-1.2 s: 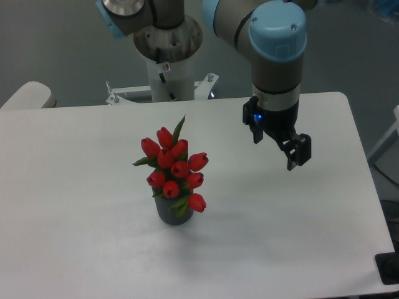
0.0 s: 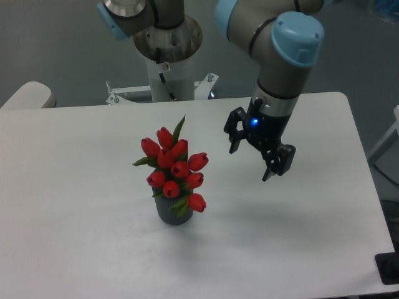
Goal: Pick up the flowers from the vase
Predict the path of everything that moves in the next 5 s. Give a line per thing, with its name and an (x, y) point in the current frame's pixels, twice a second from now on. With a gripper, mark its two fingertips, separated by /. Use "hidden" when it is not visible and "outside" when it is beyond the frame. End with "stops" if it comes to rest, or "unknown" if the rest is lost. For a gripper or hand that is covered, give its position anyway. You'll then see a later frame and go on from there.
red tulip bouquet: (174, 170) (174, 170) (174, 170) (174, 170) (174, 170) (172, 170) (168, 168) (174, 164) (181, 152) (187, 133) (197, 110)
gripper: (265, 176)/(235, 152) (245, 172)/(215, 148) (220, 176)/(192, 149) (202, 180)/(176, 151) (186, 185)/(162, 157) (183, 189)/(159, 161) (175, 185)/(164, 172) (178, 183)/(168, 172) (186, 174)/(175, 163) (187, 155)/(174, 144) (192, 140)/(177, 128)

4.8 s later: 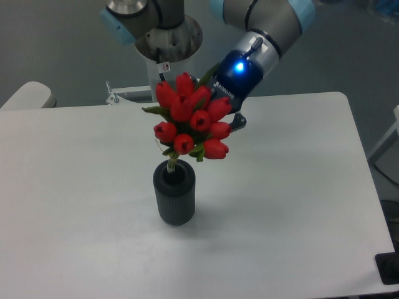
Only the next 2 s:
red tulip bouquet: (190, 119) (204, 100) (247, 135) (291, 170) (334, 205)
gripper: (191, 146)/(177, 134) (196, 132)/(180, 120) (258, 148)/(241, 137) (319, 195)/(302, 186) (326, 222)/(308, 213)

